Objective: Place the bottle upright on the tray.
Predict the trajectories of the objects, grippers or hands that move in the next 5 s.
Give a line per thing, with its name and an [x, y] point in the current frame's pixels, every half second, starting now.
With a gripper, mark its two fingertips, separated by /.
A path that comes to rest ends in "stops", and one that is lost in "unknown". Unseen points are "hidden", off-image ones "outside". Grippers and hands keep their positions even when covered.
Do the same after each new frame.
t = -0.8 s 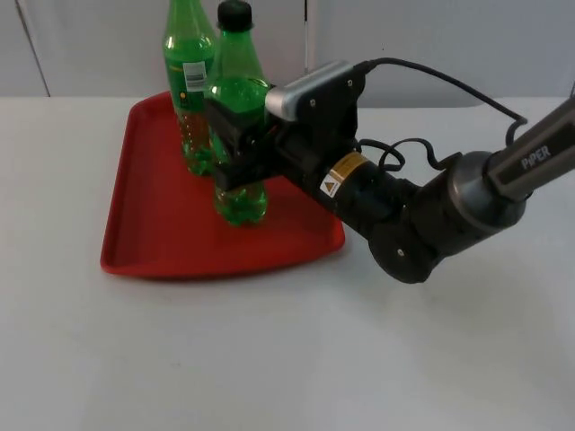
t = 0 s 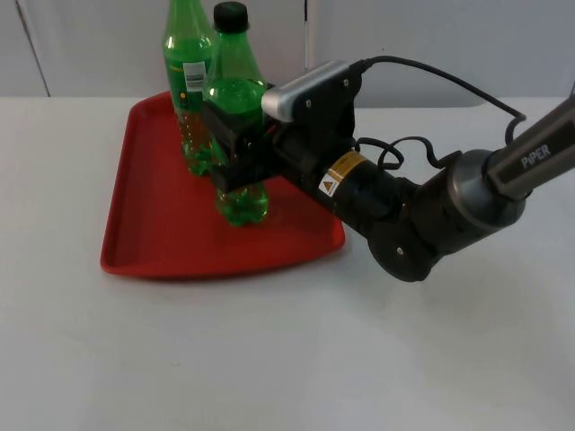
black robot gripper: [204, 106]/[257, 85] [182, 119]/[266, 78] [206, 162]/[290, 114] [258, 194]/[292, 172] [312, 219]/[317, 212] [358, 239]/[362, 232] [391, 243]/[392, 235] [412, 189]/[410, 178] outside outside outside

